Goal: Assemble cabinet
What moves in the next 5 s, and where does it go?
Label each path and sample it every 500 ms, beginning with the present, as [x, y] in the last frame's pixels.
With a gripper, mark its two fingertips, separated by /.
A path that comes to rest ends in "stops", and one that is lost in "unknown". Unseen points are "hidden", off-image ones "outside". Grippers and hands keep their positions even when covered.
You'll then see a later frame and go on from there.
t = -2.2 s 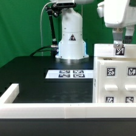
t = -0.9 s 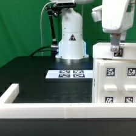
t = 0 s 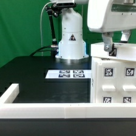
white cabinet top block: [117, 51] [119, 52] [119, 52] [119, 52] [120, 52] [121, 52] [123, 52] [118, 52] stops
white cabinet body with doors: [116, 84] [117, 84] [117, 84] [118, 84] [119, 84] [120, 83] [120, 82] [118, 83] stops
gripper: [110, 50]/[121, 48] [108, 50]/[126, 48] [107, 49]/[130, 50] [109, 49]/[132, 50] [112, 49]/[134, 51] [117, 49]/[131, 52] [123, 48]/[128, 52] [125, 48]/[128, 52] [126, 45]/[133, 49] [125, 44]/outside [119, 44]/outside

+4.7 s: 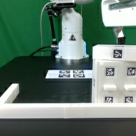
white cabinet top block: [118, 52] [118, 52] [118, 52] [117, 52] [117, 52] [117, 52] [117, 52] [117, 52] [116, 52] [118, 53] [121, 53]
gripper: [123, 44]/outside [118, 45]/outside [115, 45]/outside [114, 46]/outside [115, 47]/outside [122, 48]/outside [122, 51]/[129, 47] [123, 54]/[128, 50] [121, 54]/[127, 50] [117, 53]/[131, 51] [113, 53]/[134, 52]

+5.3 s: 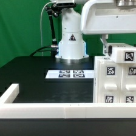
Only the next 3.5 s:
white cabinet top block: [122, 53] [121, 53] [120, 53] [120, 53] [122, 53] [121, 53] [120, 53] [119, 53]
gripper: [111, 53]/[134, 52] [110, 52]/[134, 53] [108, 52]/[131, 53] [109, 51]/[126, 54] [112, 51]/[119, 54] [115, 50]/[114, 53] [118, 50]/[117, 55] [119, 50]/[118, 55]

